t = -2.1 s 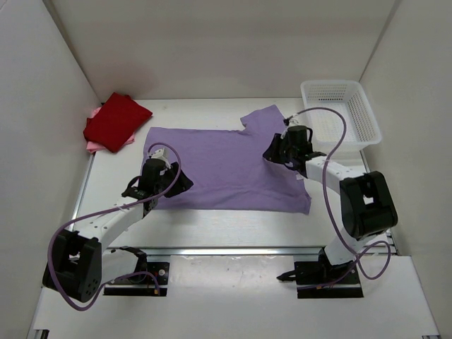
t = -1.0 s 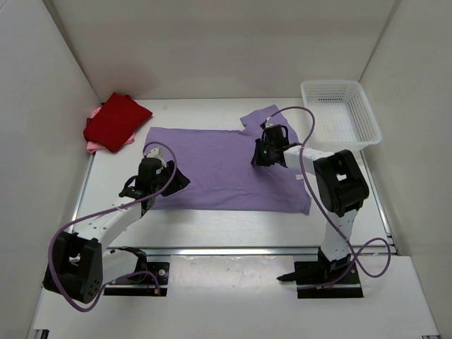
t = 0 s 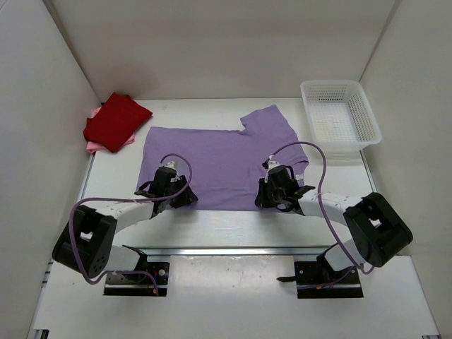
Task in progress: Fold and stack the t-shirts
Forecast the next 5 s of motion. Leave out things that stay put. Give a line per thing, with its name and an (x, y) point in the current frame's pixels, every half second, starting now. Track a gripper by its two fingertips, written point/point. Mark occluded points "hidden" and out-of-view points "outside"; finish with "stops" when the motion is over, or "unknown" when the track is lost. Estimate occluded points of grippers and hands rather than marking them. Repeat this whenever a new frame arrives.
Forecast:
purple t-shirt: (229, 166) (226, 176) (225, 179) stops
robot's left gripper: (190, 201)/(197, 199) (184, 216)/(192, 212) (163, 149)/(171, 143) (145, 141)/(154, 135) (151, 179)/(151, 179) (146, 184)/(146, 184) (137, 187)/(137, 187) (133, 167)/(135, 166) (144, 146)/(152, 142) (147, 134)/(153, 130) (148, 134)/(151, 132)
robot's right gripper: (255, 203)/(255, 203) (257, 220)/(257, 220) (244, 160)/(244, 160) (241, 157)/(241, 157) (228, 180)/(228, 180) (235, 200)/(235, 200) (244, 204)/(244, 204) (244, 203)/(244, 203) (242, 194)/(242, 194) (242, 194)/(242, 194) (246, 181)/(246, 181)

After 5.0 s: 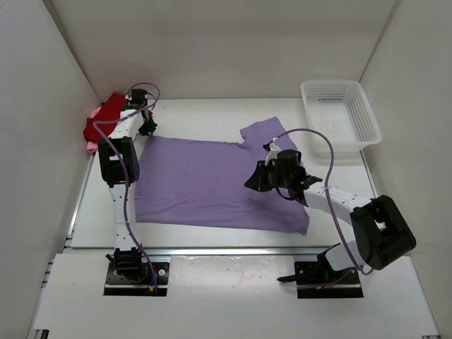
purple t-shirt: (223, 182) (223, 182) (223, 182) (223, 182) (223, 181) (224, 181) (224, 181) (224, 181) (224, 181) (219, 187) (214, 190)
robot's left gripper: (148, 134)/(152, 132) (145, 139)/(152, 135) (148, 137)/(151, 136) (150, 136)/(151, 136) (148, 129)/(148, 129) (151, 131)/(152, 130) (153, 131)/(154, 130) (154, 132)/(155, 132) (147, 134)/(147, 134) (144, 143)/(145, 143) (139, 138)/(139, 137)
robot's right gripper: (245, 184)/(245, 184) (266, 143)/(266, 143) (253, 149)/(253, 149) (261, 139)/(262, 139) (267, 125)/(274, 126) (267, 114)/(275, 114) (276, 118)/(285, 119) (280, 119)/(280, 119) (273, 117)/(273, 117) (282, 160)/(282, 160) (284, 162)/(284, 162)

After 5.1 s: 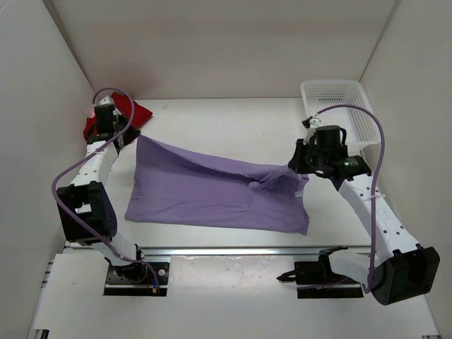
robot's left gripper: (138, 132)/(139, 132) (139, 136)/(140, 135) (137, 130)/(137, 129) (137, 157)/(137, 157) (130, 164)/(134, 159) (168, 157)/(171, 155) (192, 188)/(195, 188) (194, 191)/(197, 190) (194, 190)/(197, 189) (194, 186)/(197, 185) (193, 185)/(196, 184)
robot's right gripper: (290, 165)/(290, 165) (288, 156)/(288, 156) (282, 143)/(282, 143) (292, 181)/(292, 181) (294, 195)/(294, 195) (295, 201)/(297, 201) (250, 204)/(252, 203) (251, 208)/(254, 206) (254, 207)/(254, 207) (246, 200)/(246, 200) (244, 213)/(249, 212)

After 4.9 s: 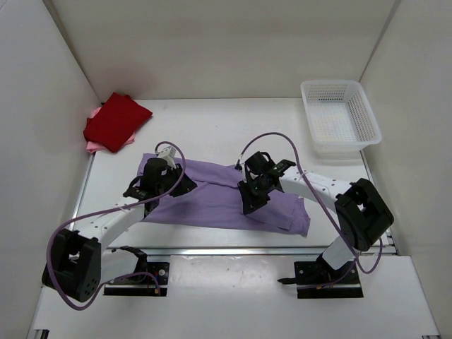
purple t-shirt: (218, 196) (218, 196) (218, 196) (219, 196) (217, 191) (205, 169) (201, 160) (201, 160) (216, 168) (236, 176) (236, 171)
robot's left gripper: (194, 185)/(196, 184) (205, 172)/(208, 171) (187, 175)/(189, 173) (183, 171)/(185, 168) (198, 162)/(201, 160) (186, 176)/(190, 174) (187, 175)/(189, 175) (180, 172)/(181, 172) (192, 182)/(195, 182) (191, 197)/(197, 196) (192, 202)/(197, 201)
robot's right gripper: (244, 213)/(246, 213) (276, 186)/(276, 186) (299, 174)/(299, 174) (299, 171)/(300, 171) (269, 196)/(269, 196) (236, 124)/(237, 124) (227, 148)/(227, 148) (204, 186)/(210, 186) (252, 188)/(253, 188) (266, 146)/(277, 150) (270, 130)/(270, 130)

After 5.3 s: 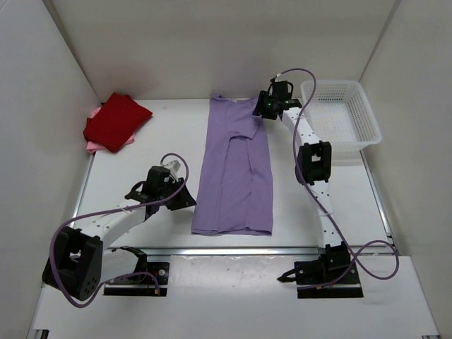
purple t-shirt: (235, 169) (235, 169) (235, 169) (235, 169) (235, 175) (237, 154) (238, 149) (239, 147) (238, 147) stops
robot's left gripper: (191, 204)/(196, 203) (186, 219)/(196, 217) (189, 226)/(198, 225) (195, 231)/(197, 230) (195, 230)/(195, 230) (207, 156)/(207, 156) (210, 145)/(210, 145) (202, 145)/(208, 141) (219, 165)/(224, 163) (210, 182)/(214, 180) (207, 185)/(212, 182)
robot's right gripper: (254, 113)/(261, 114) (261, 116)/(270, 116) (270, 226)/(277, 227) (267, 228)/(268, 228) (266, 233)/(266, 233) (270, 164)/(270, 164) (273, 151)/(273, 151) (274, 146)/(280, 148) (239, 150)/(239, 150) (235, 157)/(235, 157) (233, 129)/(233, 129)

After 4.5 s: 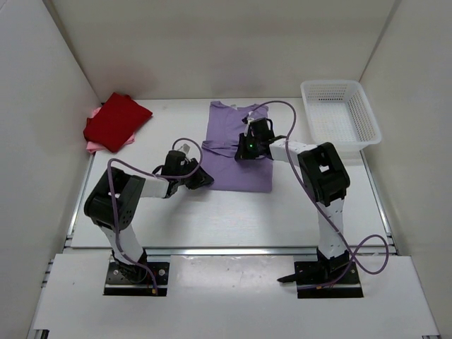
robot's left gripper: (210, 182)/(214, 180) (207, 185)/(212, 182) (206, 190)/(210, 188) (207, 186)/(211, 184) (208, 176)/(212, 173) (205, 179)/(208, 176) (202, 174)/(206, 170) (198, 178)/(202, 174) (186, 187)/(197, 177) (190, 183)/(197, 177) (193, 184)/(198, 179)
robot's right gripper: (235, 157)/(235, 157) (233, 129)/(233, 129) (216, 156)/(216, 156) (227, 119)/(227, 119) (237, 167)/(237, 167) (246, 155)/(246, 155) (253, 137)/(253, 137) (235, 149)/(235, 149) (242, 138)/(242, 138) (255, 162)/(259, 163) (267, 183)/(272, 186)

